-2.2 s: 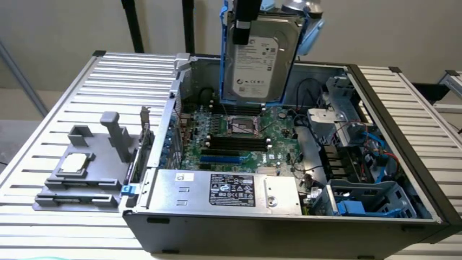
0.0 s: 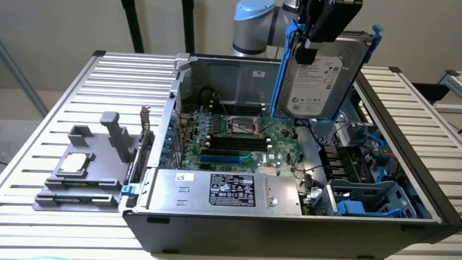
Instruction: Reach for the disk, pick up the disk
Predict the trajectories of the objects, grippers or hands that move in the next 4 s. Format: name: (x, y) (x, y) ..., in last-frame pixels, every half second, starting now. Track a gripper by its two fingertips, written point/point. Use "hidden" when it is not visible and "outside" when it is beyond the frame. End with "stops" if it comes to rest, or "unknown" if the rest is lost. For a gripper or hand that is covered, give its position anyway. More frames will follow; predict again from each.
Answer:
hard disk in blue caddy: (320, 76) (328, 80) (339, 85) (349, 90) (360, 94) (371, 98) (384, 103) (398, 108) (411, 112)
gripper: (314, 56)/(319, 65) (324, 60)/(330, 71) (335, 65)/(341, 75) (345, 69)/(352, 80) (357, 73)/(365, 85) (369, 76)/(378, 89) (383, 80)/(393, 93) (397, 84)/(408, 97) (411, 88)/(422, 102)

